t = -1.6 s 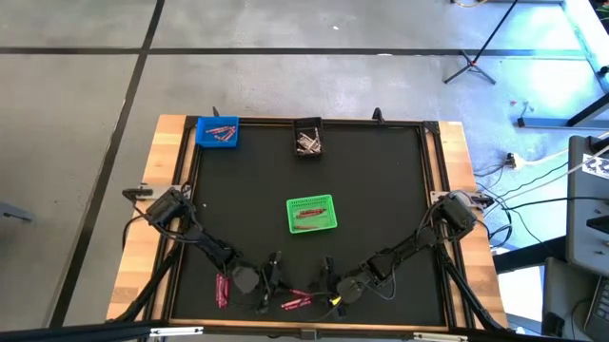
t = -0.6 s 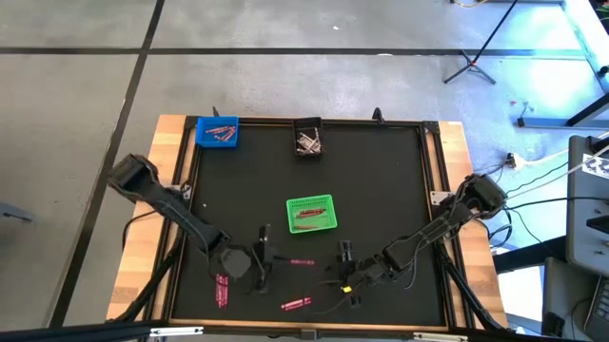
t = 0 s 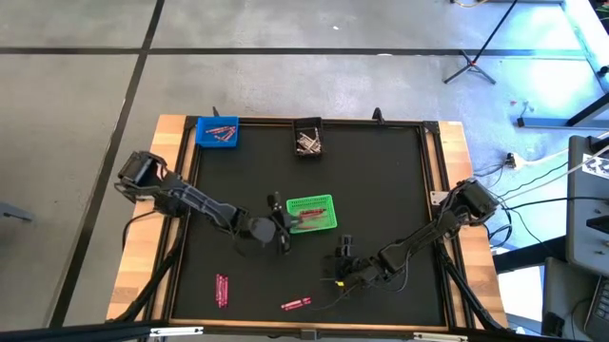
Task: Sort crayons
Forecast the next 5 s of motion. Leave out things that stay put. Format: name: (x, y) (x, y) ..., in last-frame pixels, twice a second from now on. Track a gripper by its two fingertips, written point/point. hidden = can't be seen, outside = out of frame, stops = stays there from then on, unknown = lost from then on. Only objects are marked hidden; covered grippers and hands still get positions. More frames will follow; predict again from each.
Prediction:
left gripper: (303, 219)/(303, 222) (298, 239)/(297, 244) (294, 259)/(291, 265) (289, 279)/(285, 287) (287, 295)/(284, 304) (287, 298)/(284, 306) (286, 300)/(283, 307) (283, 300)/(281, 307) (282, 301)/(280, 306) (284, 298)/(282, 302) (286, 290)/(285, 295)
right gripper: (323, 257)/(322, 272) (319, 266)/(319, 280) (315, 275)/(316, 288) (311, 284)/(313, 295) (307, 285)/(310, 296) (307, 282)/(310, 294) stops

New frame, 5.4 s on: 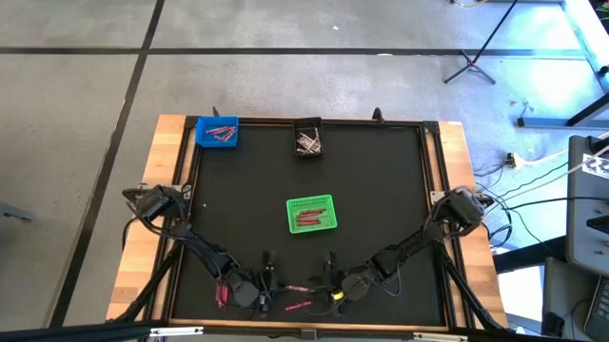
pink crayon: (297, 289) (285, 238) (248, 173) (226, 132) (224, 134) (220, 136) stops
left gripper: (288, 285)/(287, 290) (273, 237)/(273, 242) (242, 176)/(245, 178) (222, 136)/(227, 137) (220, 134)/(228, 137) (233, 144)/(241, 149) (256, 178)/(260, 186) (268, 226)/(268, 236) (270, 254)/(270, 263) (271, 266)/(271, 276) (273, 277)/(273, 286)
right gripper: (307, 279)/(309, 292) (316, 254)/(315, 267) (314, 244)/(313, 256) (311, 238)/(311, 250) (310, 240)/(309, 252) (310, 240)/(309, 252) (307, 243)/(307, 254) (301, 260)/(303, 271) (299, 277)/(302, 288) (300, 288)/(304, 298) (303, 297)/(306, 305)

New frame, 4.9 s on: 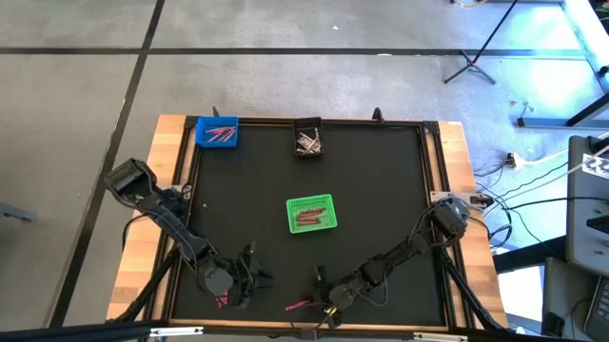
pink crayon: (298, 305) (300, 299) (305, 260) (307, 228) (307, 218) (308, 221) stops
pink crayon: (218, 288) (218, 288) (218, 288) (218, 288) (218, 288) (218, 288) (218, 288) (218, 288) (218, 288) (219, 286) (231, 282)
left gripper: (273, 276)/(273, 286) (274, 277)/(273, 286) (273, 277)/(272, 287) (273, 276)/(272, 285) (262, 277)/(262, 285) (243, 278)/(245, 286) (225, 280)/(228, 288) (215, 284)/(222, 288) (213, 286)/(220, 289) (217, 286)/(222, 288) (232, 279)/(235, 283)
right gripper: (302, 297)/(305, 306) (306, 295)/(308, 300) (314, 257)/(315, 261) (313, 225)/(313, 229) (308, 226)/(309, 233) (304, 249)/(306, 258) (301, 272)/(304, 284) stops

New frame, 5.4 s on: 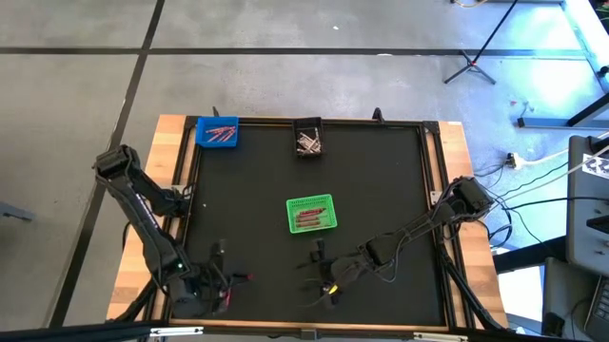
pink crayon: (241, 278) (256, 274) (264, 272) (269, 272) (281, 253) (295, 231) hidden hidden (308, 206) stops
left gripper: (245, 275)/(245, 279) (260, 271)/(260, 276) (266, 269)/(266, 274) (267, 268)/(267, 275) (261, 268)/(261, 277) (252, 269)/(254, 278) (250, 267)/(253, 278) (236, 273)/(242, 281) (219, 281)/(227, 285) (216, 288)/(225, 290) (217, 291)/(223, 293)
right gripper: (296, 268)/(300, 281) (276, 269)/(279, 282) (266, 264)/(269, 278) (268, 268)/(270, 275) (281, 252)/(281, 257) (295, 230)/(294, 234) (302, 212)/(301, 217) (308, 221)/(305, 227) (315, 236)/(310, 244) stops

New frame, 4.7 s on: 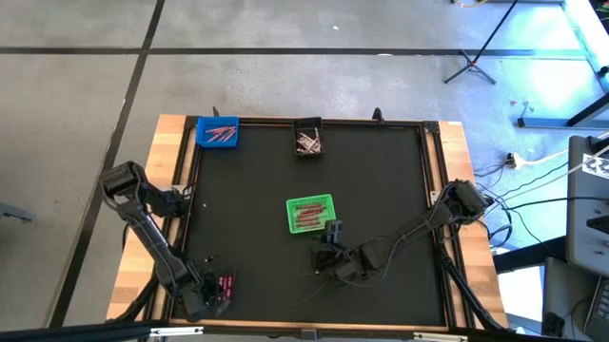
pink crayon: (308, 220) (308, 220) (308, 220) (308, 220) (308, 220) (308, 220) (317, 216) (314, 209) stops
pink crayon: (308, 224) (308, 224) (308, 224) (308, 224) (308, 224) (308, 224) (319, 220) (316, 215) stops
pink crayon: (221, 293) (221, 292) (219, 285) (217, 279) (238, 243) (226, 156) hidden hidden (226, 133) stops
left gripper: (215, 291)/(224, 293) (218, 292)/(223, 294) (217, 284)/(221, 287) (215, 277)/(220, 280) (234, 243)/(238, 247) (226, 160)/(231, 159) (225, 136)/(229, 137) (223, 134)/(227, 136) (221, 133)/(227, 137) (219, 133)/(228, 138) (240, 170)/(245, 178)
right gripper: (317, 238)/(310, 248) (317, 239)/(310, 249) (317, 239)/(310, 249) (317, 239)/(310, 249) (319, 238)/(313, 249) (333, 221)/(327, 231) (332, 217)/(326, 228) (324, 210)/(321, 222) (324, 210)/(321, 222) (324, 210)/(321, 222) (321, 232)/(320, 246)

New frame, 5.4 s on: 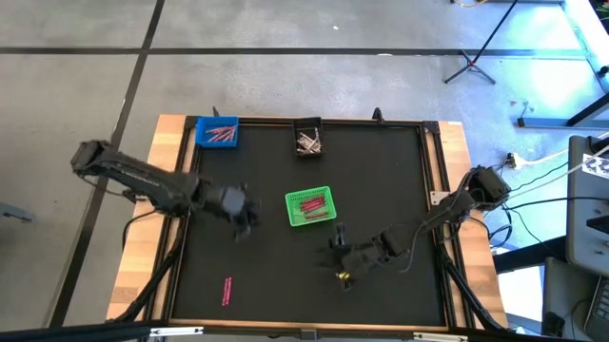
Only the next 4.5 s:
left gripper: (257, 200)/(258, 211) (239, 267)/(245, 273) (224, 288)/(233, 290) (224, 290)/(233, 292) (223, 290)/(231, 292) (222, 290)/(230, 292) (220, 291)/(229, 293) (218, 291)/(227, 294) (218, 291)/(225, 294) (216, 290)/(222, 294)
right gripper: (319, 250)/(319, 264) (316, 267)/(318, 281) (317, 272)/(320, 286) stops

